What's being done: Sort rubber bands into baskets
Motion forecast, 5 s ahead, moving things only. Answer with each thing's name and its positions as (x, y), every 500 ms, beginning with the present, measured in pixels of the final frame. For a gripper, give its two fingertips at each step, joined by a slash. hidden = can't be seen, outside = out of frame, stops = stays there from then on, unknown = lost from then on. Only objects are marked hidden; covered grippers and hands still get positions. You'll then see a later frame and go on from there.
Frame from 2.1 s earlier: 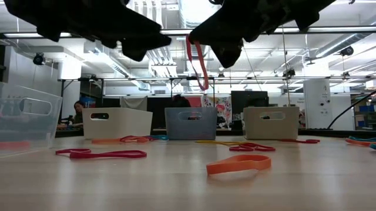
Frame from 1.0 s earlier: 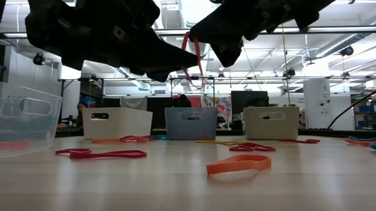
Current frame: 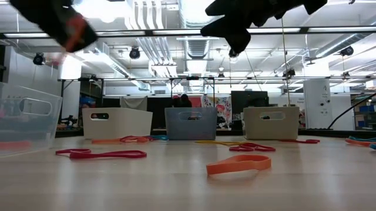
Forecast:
robot's left gripper: (65, 41)/(65, 41) outside outside outside (35, 60)/(18, 54) (100, 32)/(89, 32) (108, 3)/(100, 1) outside (111, 3)/(107, 2) (112, 8)/(107, 6) (112, 8)/(107, 7)
robot's right gripper: (206, 13)/(202, 29) (205, 21)/(202, 37) (206, 21)/(203, 37) (206, 22)/(203, 38) (207, 32)/(207, 48) (227, 71)/(234, 79) (222, 62)/(227, 67) (215, 89)/(220, 91) (217, 119)/(224, 117) (209, 132)/(216, 130) (210, 141)/(217, 138)

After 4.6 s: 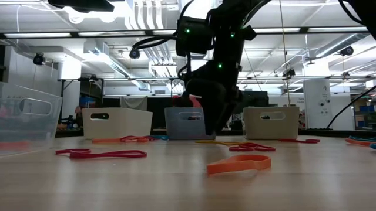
yellow rubber band: (222, 143) (222, 143) (222, 143) (225, 141) (222, 129) (217, 103) (226, 79) (248, 88) (266, 105) hidden hidden
robot's right gripper: (210, 133)/(217, 131) (212, 143)/(219, 140) (220, 147)/(220, 147) (220, 140)/(220, 140) (216, 120)/(216, 120) (211, 83)/(211, 83) (229, 63)/(229, 63) (249, 76)/(249, 76) (268, 94)/(268, 94) (273, 105)/(273, 105) (268, 104)/(271, 101)

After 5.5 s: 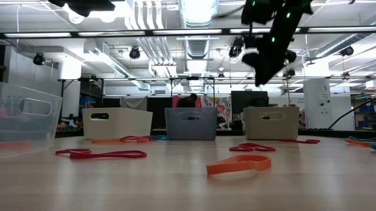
robot's left gripper: (113, 7)/(108, 4) (116, 21)/(113, 16) (126, 55)/(124, 53) (117, 97)/(117, 95) (109, 120)/(110, 120) (98, 140)/(99, 142) (105, 132)/(106, 135) (103, 134)/(106, 137) (103, 133)/(107, 138) (105, 134)/(108, 138) (102, 139)/(105, 143)
robot's right gripper: (256, 84)/(261, 83) (242, 61)/(244, 62) (238, 60)/(240, 62) (241, 65)/(243, 66) (239, 63)/(241, 65) (238, 62)/(240, 64) (238, 62)/(240, 64) (237, 61)/(239, 63) stops

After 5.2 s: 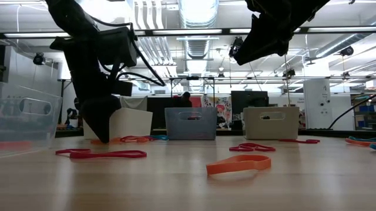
orange rubber band: (107, 141) (105, 139) (106, 131) (77, 93) hidden hidden hidden hidden hidden hidden hidden
robot's left gripper: (102, 140)/(105, 143) (104, 141)/(104, 141) (105, 129)/(105, 129) (82, 84)/(82, 84) outside outside outside (41, 72)/(22, 69) (77, 57)/(67, 58) (79, 56)/(69, 58) (80, 55)/(70, 56)
robot's right gripper: (236, 59)/(238, 62) (235, 59)/(238, 62) (236, 59)/(238, 62) (236, 59)/(238, 62) (237, 60)/(239, 63) (237, 60)/(239, 63) (236, 59)/(238, 62) (217, 51)/(219, 58) (170, 62)/(174, 66) (122, 91)/(128, 94) (104, 130)/(114, 129)

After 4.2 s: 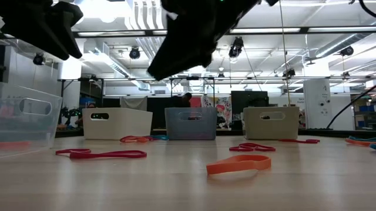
red rubber band: (101, 154) (101, 154) (101, 154) (101, 153) (100, 138) (98, 124) (114, 91) (162, 77) (179, 100) (187, 114) (193, 120)
robot's left gripper: (78, 56)/(68, 58) (79, 56)/(69, 57) (80, 55)/(70, 56) (78, 67)/(69, 69) (82, 65)/(74, 67) (83, 63)/(74, 66) (89, 36)/(82, 37) (92, 28)/(87, 29) (93, 27)/(88, 28) stops
robot's right gripper: (151, 72)/(156, 76) (111, 108)/(118, 110) (99, 133)/(112, 131) (91, 161)/(103, 153) (92, 156)/(92, 155) (91, 127)/(91, 127) (113, 59)/(113, 59) (159, 50)/(159, 50) (188, 83)/(188, 83) (196, 96)/(196, 96) (202, 101)/(202, 101)

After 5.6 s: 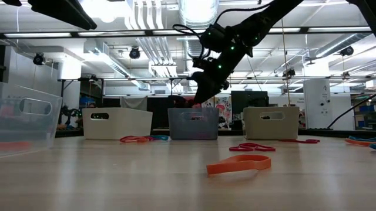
orange rubber band: (239, 165) (239, 165) (239, 165) (239, 165) (239, 165) (239, 165) (239, 165) (226, 146) (168, 54) (155, 30) (146, 16)
robot's left gripper: (94, 27)/(90, 27) (94, 26)/(89, 25) (98, 34)/(93, 33) (97, 34)/(89, 30) (107, 22)/(101, 16) (114, 11)/(108, 3) (116, 14)/(109, 8) (115, 2)/outside outside (129, 13)/outside (130, 14)/outside
robot's right gripper: (195, 101)/(199, 100) (189, 71)/(191, 73) (213, 62)/(213, 67) (262, 75)/(259, 81) (265, 70)/(256, 78) (254, 112)/(243, 115) (247, 167)/(240, 164) (230, 143)/(230, 142) (171, 46)/(171, 46) (153, 6)/(153, 6) outside

